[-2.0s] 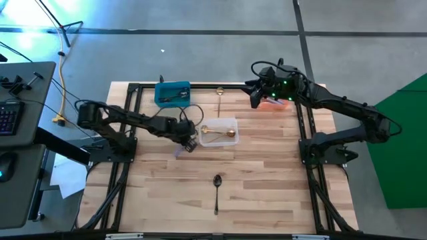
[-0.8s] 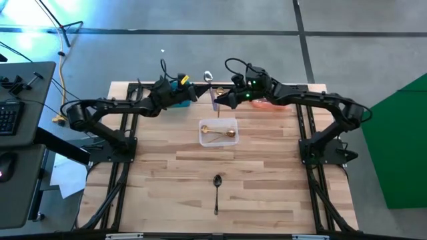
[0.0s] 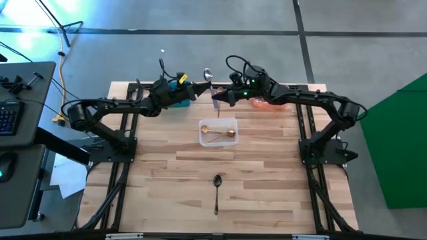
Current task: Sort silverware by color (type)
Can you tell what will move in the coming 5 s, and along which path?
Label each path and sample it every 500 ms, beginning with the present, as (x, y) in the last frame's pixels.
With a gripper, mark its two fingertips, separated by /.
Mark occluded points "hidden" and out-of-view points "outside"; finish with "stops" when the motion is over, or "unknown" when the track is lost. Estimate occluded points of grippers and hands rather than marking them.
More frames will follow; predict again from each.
silver spoon with lavender handle: (212, 89) (216, 82) (250, 85) (269, 90) (270, 91) (271, 94) stops
robot's left gripper: (211, 83)/(211, 83) (212, 85)/(212, 85) (213, 89)/(213, 89) (213, 91)/(214, 92) (213, 90)/(213, 91) (213, 90)/(213, 91) (213, 95)/(214, 96) (208, 101)/(209, 102) (214, 99)/(217, 101) (216, 93)/(222, 95) (215, 95)/(220, 97)
robot's right gripper: (213, 97)/(213, 97) (218, 91)/(218, 90) (254, 82)/(254, 82) (273, 89)/(273, 88) (275, 89)/(275, 89) (278, 95)/(278, 95) (280, 96)/(282, 92) (269, 95)/(270, 94) (268, 94)/(268, 94) stops

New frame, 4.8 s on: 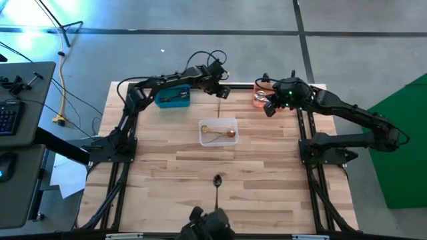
robot's left gripper: (216, 92)/(222, 95) (213, 94)/(218, 97) (212, 94)/(214, 95) (210, 96)/(211, 96) (214, 93)/(215, 95) (208, 84)/(208, 84) (193, 89)/(193, 89) stops
robot's right gripper: (266, 96)/(266, 96) (266, 97)/(266, 97) (266, 97)/(266, 97) (267, 97)/(267, 97) (264, 99)/(264, 99) (240, 95)/(243, 93) (227, 87)/(230, 84) (218, 92)/(219, 91) (220, 97)/(220, 97) (219, 101)/(219, 101) (226, 97)/(227, 96)

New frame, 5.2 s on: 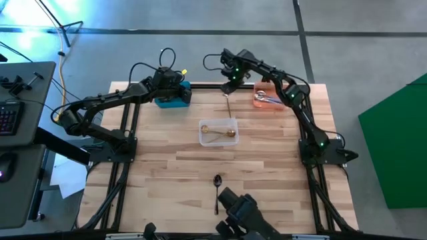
gold spoon: (228, 103) (228, 103) (229, 98) (230, 94) (225, 105) (219, 119) (217, 128) (218, 132) (220, 137) stops
robot's left gripper: (190, 89)/(190, 89) (190, 89)/(190, 89) (190, 89)/(190, 89) (190, 89)/(190, 89) (190, 90)/(190, 90) (189, 91)/(189, 91) (186, 89)/(186, 89) (186, 89)/(186, 89) (189, 91)/(189, 91) (198, 91)/(198, 91) (202, 124)/(202, 124)
robot's right gripper: (230, 93)/(233, 92) (226, 99)/(229, 97) (228, 98)/(228, 98) (225, 88)/(225, 88) (213, 110)/(213, 110) (209, 121)/(209, 121) (211, 128)/(211, 128) (211, 131)/(212, 129) (215, 109)/(215, 108) (222, 97)/(222, 97) (249, 105)/(249, 105)

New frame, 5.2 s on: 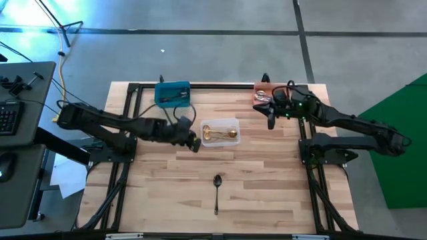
black spoon: (217, 193) (217, 193) (217, 193) (217, 193) (218, 195) (214, 194) (216, 168) (195, 122) (175, 97) stops
robot's left gripper: (200, 138)/(200, 138) (200, 151)/(200, 151) (218, 172)/(222, 176) (218, 174)/(221, 180) (217, 176)/(218, 180) (217, 179)/(217, 179) (216, 154)/(216, 154) (188, 112)/(188, 112) (163, 91)/(163, 91) (155, 88)/(155, 88) (160, 89)/(160, 89)
robot's right gripper: (253, 107)/(253, 107) (253, 108)/(253, 108) (254, 110)/(254, 110) (254, 112)/(254, 112) (254, 112)/(254, 112) (254, 112)/(254, 112) (255, 111)/(255, 111) (255, 108)/(255, 108) (257, 103)/(257, 103) (258, 101)/(258, 101) (259, 100)/(259, 100)

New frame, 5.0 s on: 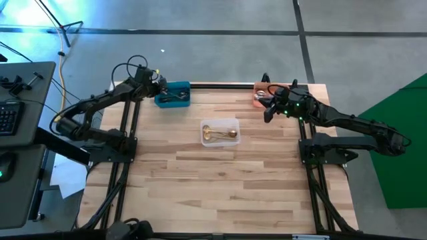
robot's left gripper: (160, 89)/(160, 89) (162, 91)/(162, 91) (162, 91)/(164, 91) (159, 89)/(162, 89) (170, 87)/(172, 88) (196, 104)/(196, 104) (206, 118)/(206, 118) (193, 126)/(193, 126) (179, 129)/(179, 129) (168, 123)/(168, 123) (168, 120)/(168, 120)
robot's right gripper: (259, 100)/(259, 100) (260, 97)/(260, 97) (261, 96)/(261, 96) (262, 95)/(262, 95) (261, 96)/(261, 96) (261, 105)/(261, 105) (270, 120)/(270, 120) (271, 127)/(271, 127) (270, 128)/(270, 128) (269, 127)/(269, 127) (270, 123)/(270, 123)

